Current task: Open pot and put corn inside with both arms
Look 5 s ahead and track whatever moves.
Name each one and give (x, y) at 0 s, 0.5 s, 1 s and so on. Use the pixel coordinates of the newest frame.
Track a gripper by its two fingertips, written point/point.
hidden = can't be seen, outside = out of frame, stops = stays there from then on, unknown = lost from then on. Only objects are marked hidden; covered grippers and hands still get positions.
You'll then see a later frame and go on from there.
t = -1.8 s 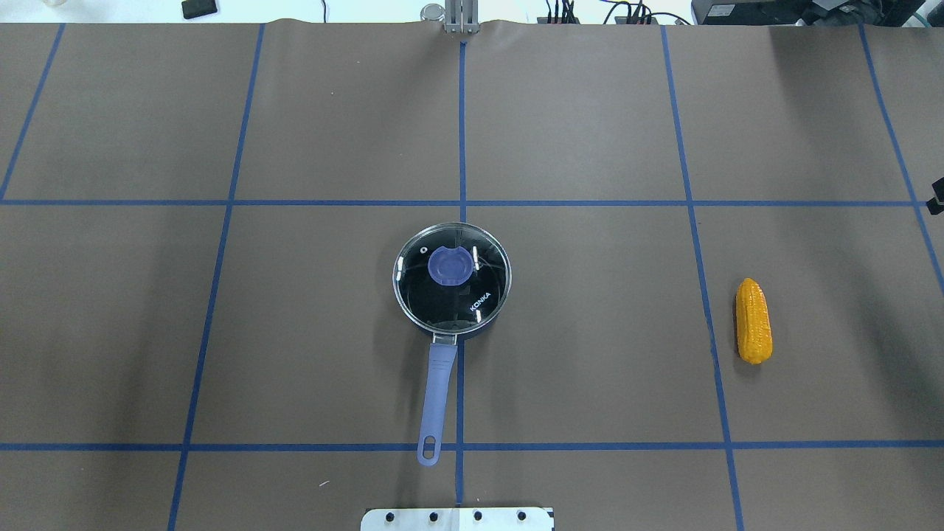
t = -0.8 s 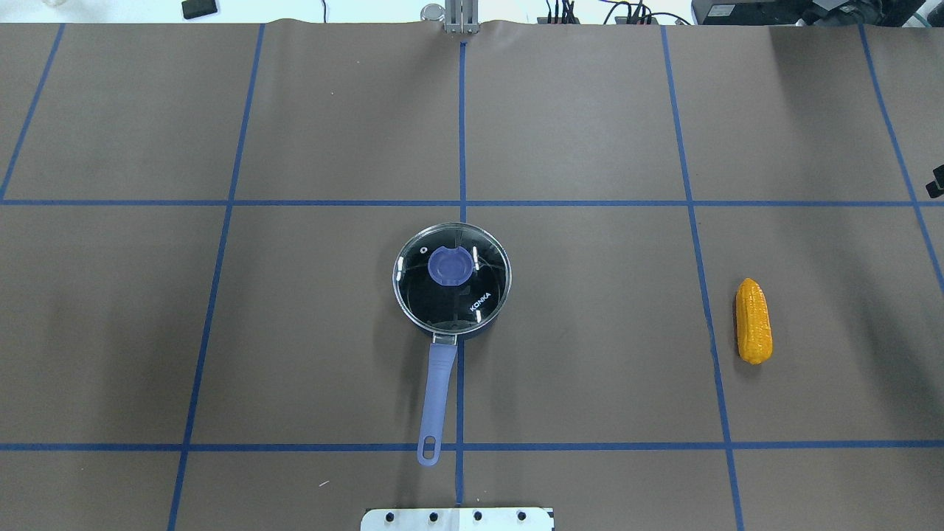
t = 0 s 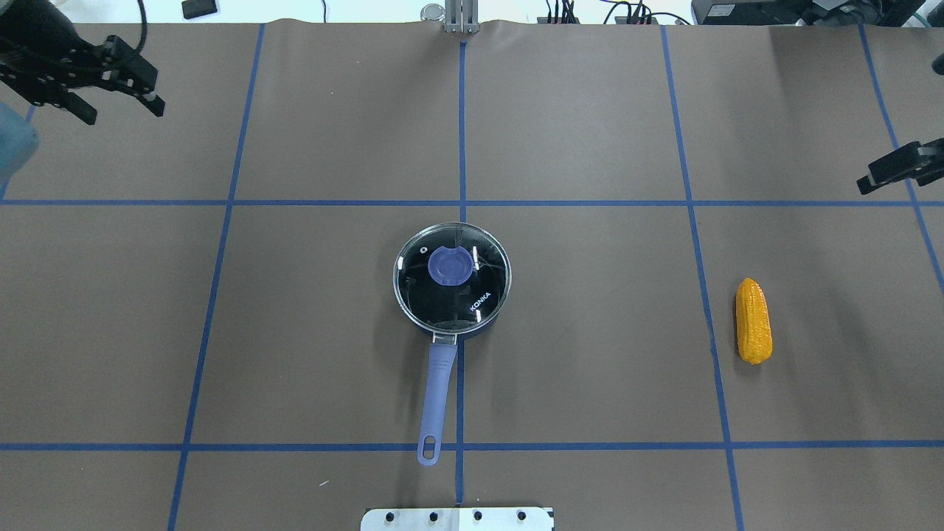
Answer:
yellow corn cob: (754, 320) (754, 320) (754, 320) (754, 320) (754, 320) (754, 320) (757, 322) (756, 322) (755, 323) (754, 311) (742, 280)
robot's left gripper: (92, 119)/(156, 112) (182, 131)/(248, 122) (260, 161)/(328, 154) (324, 204)/(390, 201) (376, 206)/(441, 204) (398, 220)/(460, 221) (411, 243)/(473, 244) (412, 247)/(474, 249) stops
robot's right gripper: (865, 187)/(918, 178) (789, 223)/(841, 216) (763, 240)/(815, 231) (757, 275)/(808, 264) (754, 300)/(805, 290) (744, 330)/(795, 319) (742, 343)/(792, 330) (738, 344)/(785, 331) (740, 344)/(770, 335) (745, 336)/(767, 330) (730, 298)/(754, 293)

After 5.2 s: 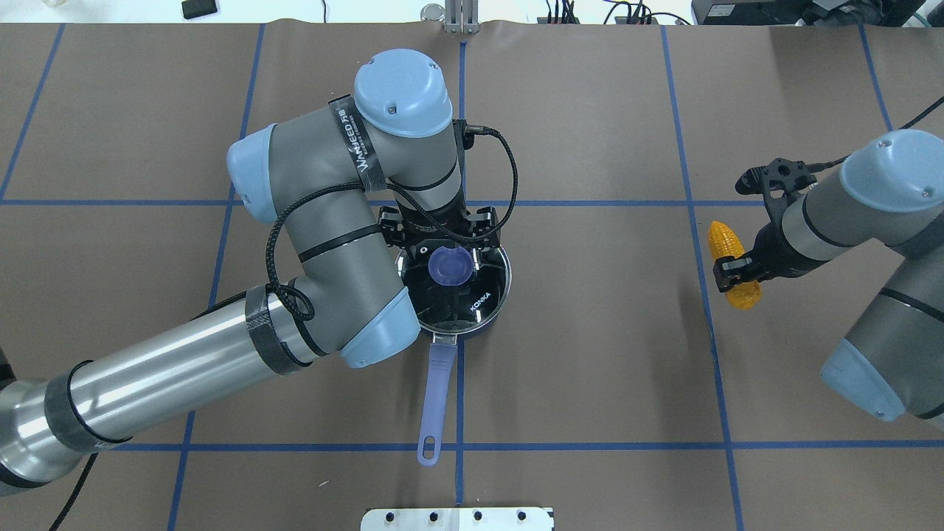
glass lid with blue knob: (451, 277) (451, 277) (447, 280) (440, 278) (440, 275) (439, 273) (439, 272) (434, 264) (413, 235) (373, 202) (349, 186)
yellow corn cob: (733, 265) (717, 251) (712, 246) (711, 245) (710, 246) (707, 246) (703, 246) (686, 243) (625, 240) (563, 249) (509, 261)
robot's left gripper: (416, 252)/(476, 254) (426, 252)/(483, 252) (425, 256)/(468, 256) (418, 259)/(462, 259) (416, 259)/(463, 258) (412, 258)/(464, 258) (418, 259)/(460, 259) (414, 246)/(457, 246) (391, 214)/(435, 215) (352, 181)/(397, 183) (321, 164)/(366, 167)
robot's right gripper: (722, 287)/(746, 282) (700, 268)/(725, 264) (697, 266)/(722, 261) (696, 266)/(721, 262) (696, 267)/(720, 263) (695, 268)/(720, 263) (695, 268)/(720, 264) (677, 264)/(702, 259) (614, 261)/(639, 255) (554, 273)/(579, 265) (507, 285)/(532, 275)

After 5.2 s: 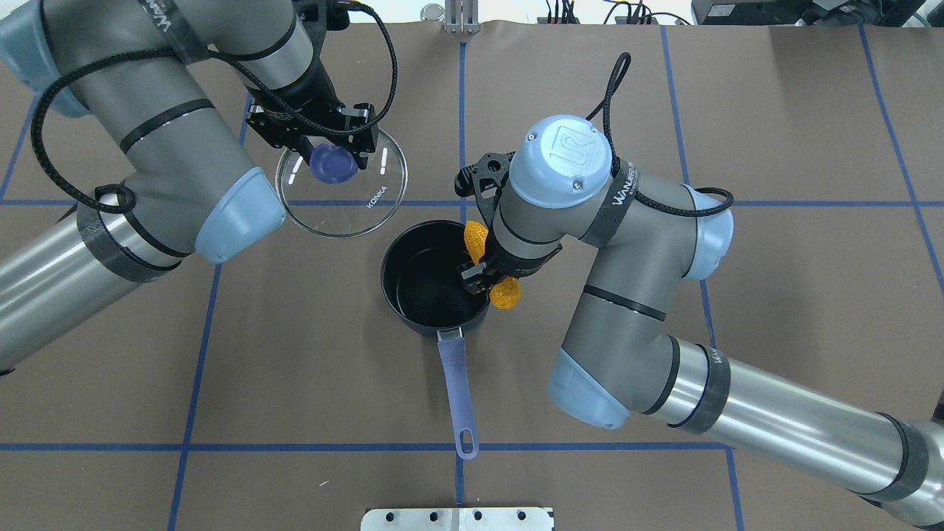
glass lid with blue knob: (342, 181) (339, 178) (339, 178) (339, 178) (340, 185) (294, 183) (223, 185) (170, 208) (151, 228) (131, 248) (127, 254)
yellow corn cob: (491, 265) (471, 269) (455, 276) (438, 288) stops
robot's left gripper: (317, 160)/(362, 163) (314, 157)/(359, 159) (314, 156)/(359, 159) (314, 156)/(359, 159) (316, 162)/(361, 165) (270, 163)/(312, 167) (193, 159)/(233, 167) (135, 193)/(171, 203) (106, 219)/(141, 230) (101, 232)/(135, 243) (101, 237)/(134, 247)
robot's right gripper: (489, 288)/(512, 278) (464, 287)/(488, 276) (456, 285)/(484, 273) (455, 272)/(510, 251) (511, 240)/(565, 222) (582, 209)/(633, 187) (654, 181)/(703, 163) (690, 163)/(742, 149) (696, 158)/(748, 144) stops

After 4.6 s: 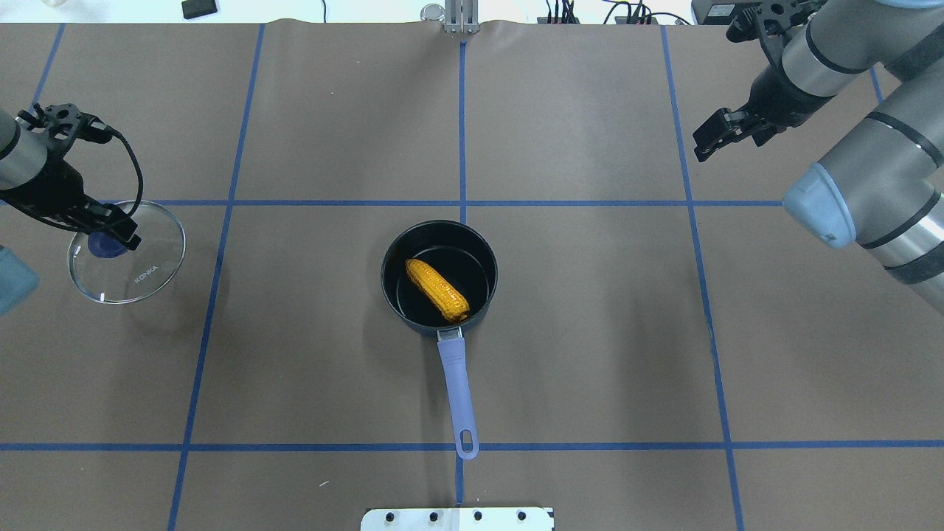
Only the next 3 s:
robot's left gripper: (100, 234)/(134, 244) (101, 238)/(135, 248) (102, 239)/(136, 248) (104, 234)/(141, 245) (104, 231)/(147, 243) (82, 203)/(130, 215) outside/(33, 167)
robot's right gripper: (699, 157)/(752, 142) (702, 158)/(755, 143) (700, 160)/(754, 144) (700, 161)/(754, 145) (701, 161)/(754, 145) (728, 154)/(782, 140) (809, 136)/(867, 128)

